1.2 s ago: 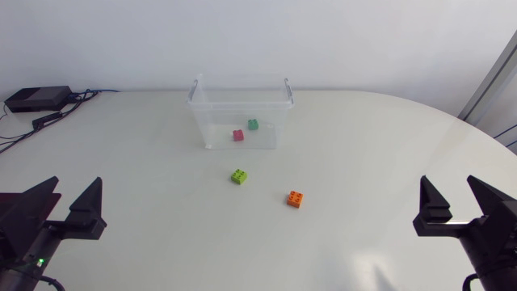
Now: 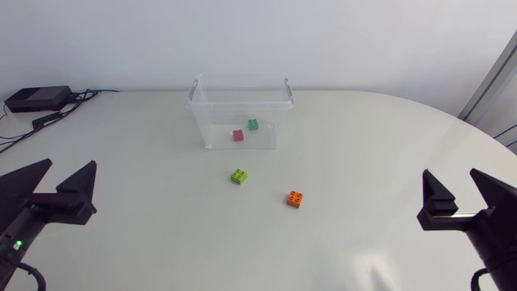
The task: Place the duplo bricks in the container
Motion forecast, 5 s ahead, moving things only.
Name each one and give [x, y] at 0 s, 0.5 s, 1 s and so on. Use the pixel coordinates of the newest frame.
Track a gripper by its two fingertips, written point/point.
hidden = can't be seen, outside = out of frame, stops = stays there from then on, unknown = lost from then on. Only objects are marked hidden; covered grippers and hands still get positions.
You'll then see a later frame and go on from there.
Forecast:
lime green duplo brick: [239, 176] [239, 176] [239, 176] [239, 176] [239, 176] [239, 176] [239, 176] [237, 176] [217, 131] [210, 92] [225, 103]
orange duplo brick: [295, 199] [295, 199] [295, 199] [295, 199] [295, 199] [295, 199] [295, 199] [295, 199] [294, 198] [291, 182] [280, 128]
robot's left gripper: [55, 164]/[102, 167] [100, 146]/[137, 152] [144, 152]/[173, 159] [185, 161]/[208, 176] [223, 163]/[243, 178] [230, 168]/[248, 181] [232, 173]/[244, 182] [231, 181]/[237, 187] [213, 141]/[221, 146] [206, 88]/[215, 91] [208, 94]/[227, 99]
robot's right gripper: [417, 175]/[466, 174] [400, 156]/[444, 151] [376, 154]/[413, 149] [357, 173]/[387, 164] [331, 200]/[350, 181] [312, 196]/[325, 173] [303, 200]/[313, 178] [293, 211]/[301, 189] [292, 208]/[295, 199] [291, 196]/[295, 187] [278, 139]/[284, 130]

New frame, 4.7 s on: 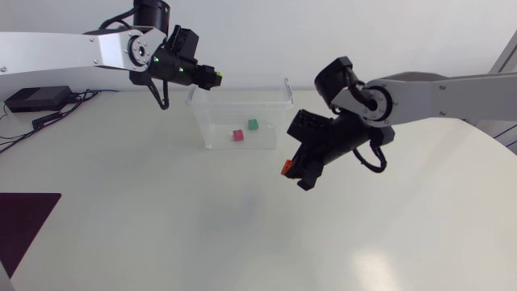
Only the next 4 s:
lime green duplo brick: [215, 77] [234, 125] stops
orange duplo brick: [289, 168] [271, 92] [254, 73] [271, 137] stops
robot's left gripper: [212, 83]/[220, 86] [199, 88]/[222, 94] [151, 63]/[184, 71] [110, 85]/[149, 97] [57, 91]/[104, 100] [51, 111]/[100, 119] [52, 136]/[102, 144] [59, 166]/[106, 170] [67, 181]/[112, 184]
robot's right gripper: [287, 180]/[291, 170] [268, 104]/[274, 96] [252, 82]/[258, 76] [254, 85]/[274, 69] [334, 76]/[369, 55] [416, 98]/[469, 85] [435, 132]/[493, 124] [420, 162]/[472, 159] [405, 181]/[450, 180]

